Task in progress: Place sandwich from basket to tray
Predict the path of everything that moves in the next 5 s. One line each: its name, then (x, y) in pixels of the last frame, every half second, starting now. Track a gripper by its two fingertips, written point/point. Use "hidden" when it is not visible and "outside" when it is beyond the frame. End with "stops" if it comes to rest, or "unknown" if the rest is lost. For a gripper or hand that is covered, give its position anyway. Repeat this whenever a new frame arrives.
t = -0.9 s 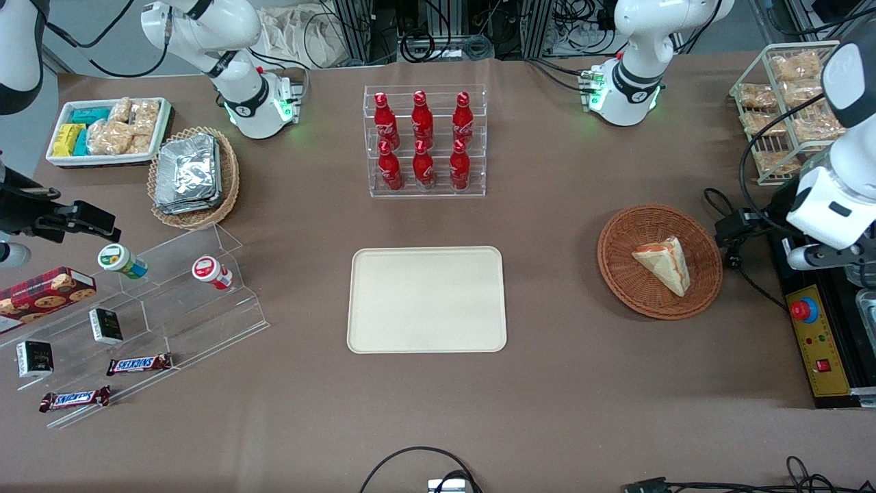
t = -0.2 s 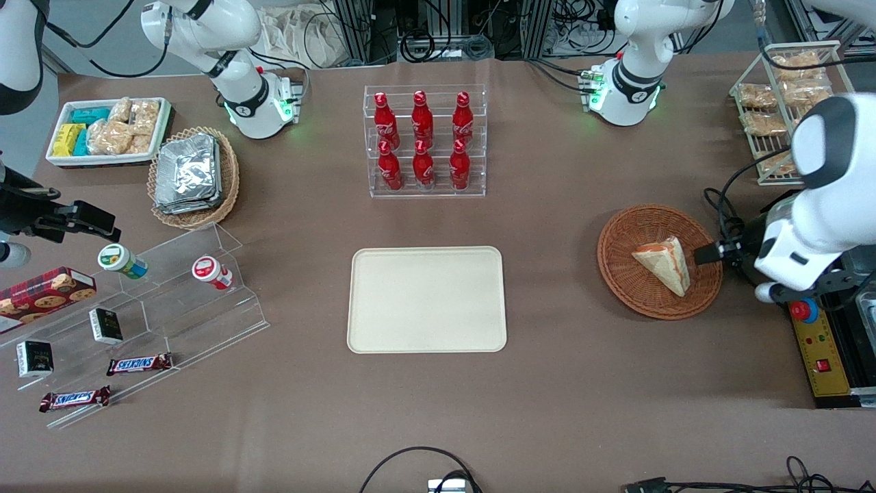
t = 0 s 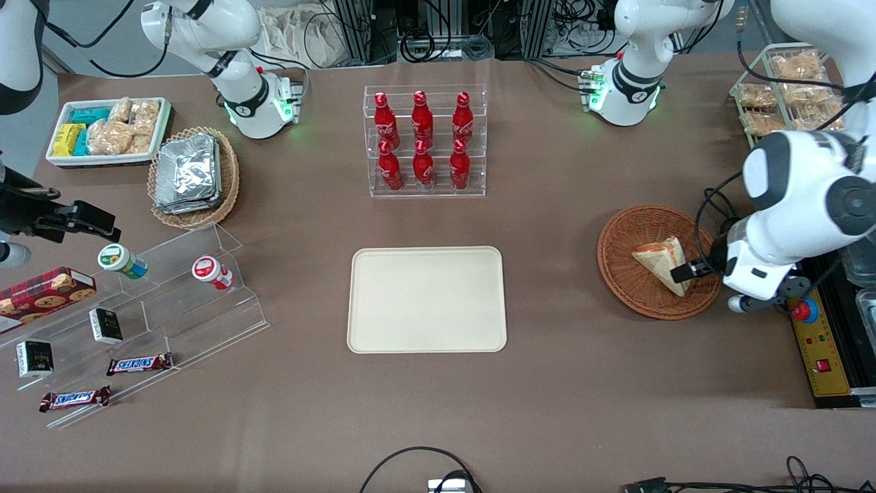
triangular sandwich: (665, 263) (665, 263) (665, 263) (668, 263) (678, 265) (651, 283) (532, 302) (470, 303) stops
gripper: (675, 278)/(714, 263) (675, 272)/(701, 246) (663, 263)/(686, 236) (652, 263)/(671, 239) (674, 259)/(685, 249) (648, 265)/(657, 262) (515, 280)/(524, 279) (468, 283)/(476, 283) (465, 284)/(473, 283) (462, 283)/(491, 281) (500, 265)/(543, 260)

